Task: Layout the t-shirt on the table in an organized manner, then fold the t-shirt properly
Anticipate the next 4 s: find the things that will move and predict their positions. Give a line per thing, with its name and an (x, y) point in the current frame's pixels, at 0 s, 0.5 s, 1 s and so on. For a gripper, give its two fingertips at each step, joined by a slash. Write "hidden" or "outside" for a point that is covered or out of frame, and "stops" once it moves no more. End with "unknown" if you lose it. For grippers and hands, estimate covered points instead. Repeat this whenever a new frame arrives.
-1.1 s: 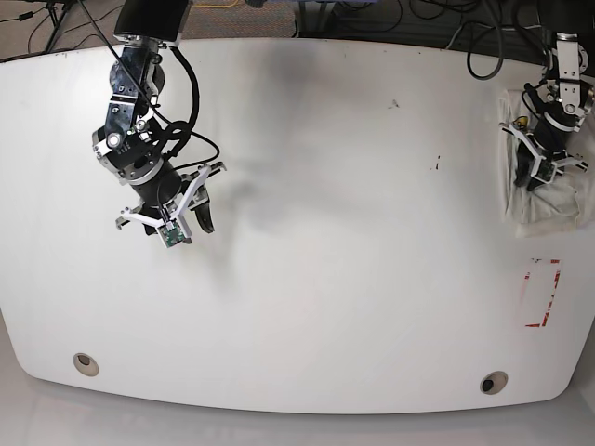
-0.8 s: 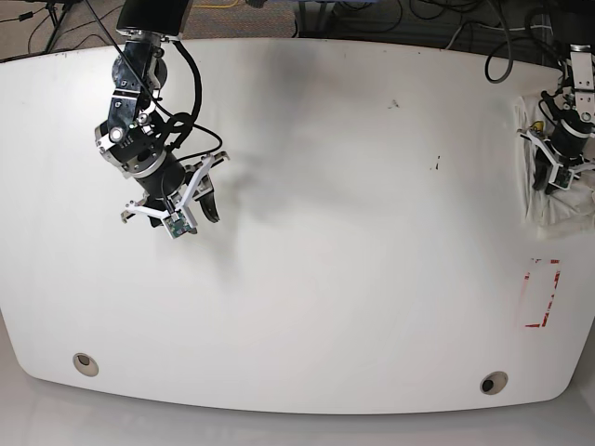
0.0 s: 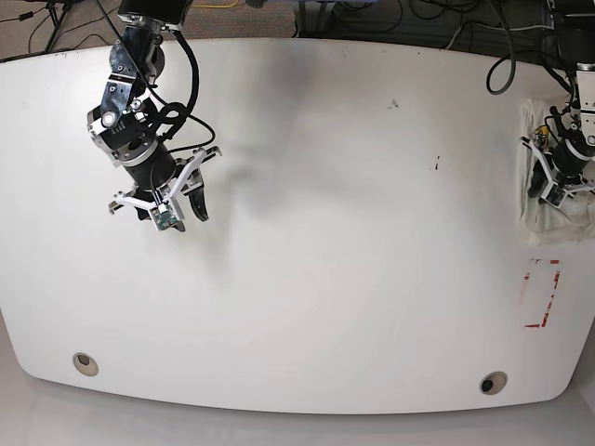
robot's left gripper: (537, 206)/(530, 201) (497, 236)/(488, 232) (455, 181)/(445, 176) (426, 92)/(415, 88) (427, 1)/outside outside outside (415, 4)/(407, 4) (419, 13)/(411, 12)
robot's right gripper: (201, 222)/(183, 231) (198, 202)/(179, 209) (182, 151)/(163, 155) (192, 106)/(173, 110) (199, 30)/(181, 35) outside outside outside (226, 7)/(213, 5)

